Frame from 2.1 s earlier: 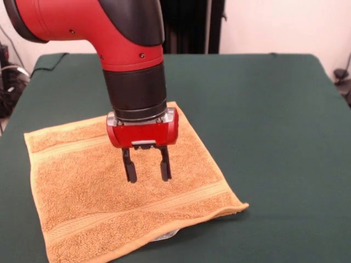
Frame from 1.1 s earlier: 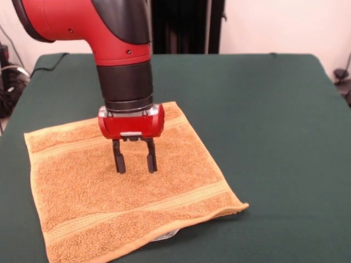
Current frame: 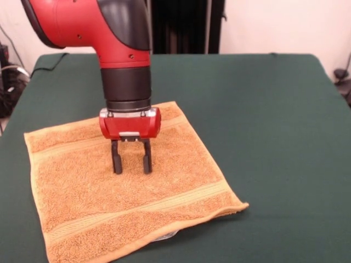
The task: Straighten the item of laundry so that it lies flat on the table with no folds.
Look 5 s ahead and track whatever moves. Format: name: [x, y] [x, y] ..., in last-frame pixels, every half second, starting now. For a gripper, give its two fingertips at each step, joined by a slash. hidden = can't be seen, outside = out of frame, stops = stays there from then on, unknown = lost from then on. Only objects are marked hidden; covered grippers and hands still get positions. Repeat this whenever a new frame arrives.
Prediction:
gripper: [143, 170]/[121, 170] [150, 148]/[130, 147] [165, 119]/[146, 118] [167, 104]/[149, 103] [171, 106]/[153, 105] [172, 111]/[154, 111] [172, 112]/[154, 111] [157, 113]/[157, 113] [157, 113]/[157, 113] [157, 112]/[157, 112] [161, 110]/[160, 110]

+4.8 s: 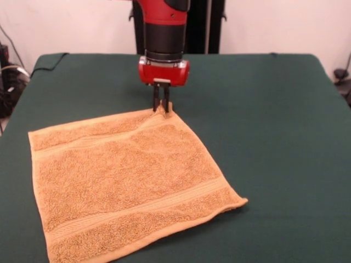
orange towel: [122, 181] [128, 172] [139, 150] [145, 138] stops
gripper: [160, 111]/[160, 111] [165, 104]/[165, 104] [177, 83]/[177, 83] [187, 77]/[175, 75] [188, 75]/[173, 73] [186, 72]/[170, 69] [184, 65]/[167, 63] [177, 72]/[158, 69] [161, 83]/[140, 80] [153, 98]/[129, 93] [148, 120]/[125, 115]

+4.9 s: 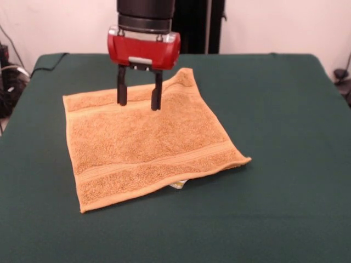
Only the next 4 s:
orange towel: [146, 137] [146, 137] [146, 137] [146, 137] [146, 137] [147, 141] [149, 148] [151, 155] [151, 156]
gripper: [150, 111]/[126, 106] [146, 129]/[124, 124] [150, 135]/[129, 131] [160, 140]/[139, 137] [177, 149]/[156, 146] [199, 168]/[178, 166] [205, 184]/[183, 183] [209, 195]/[186, 194] [216, 186]/[192, 186]

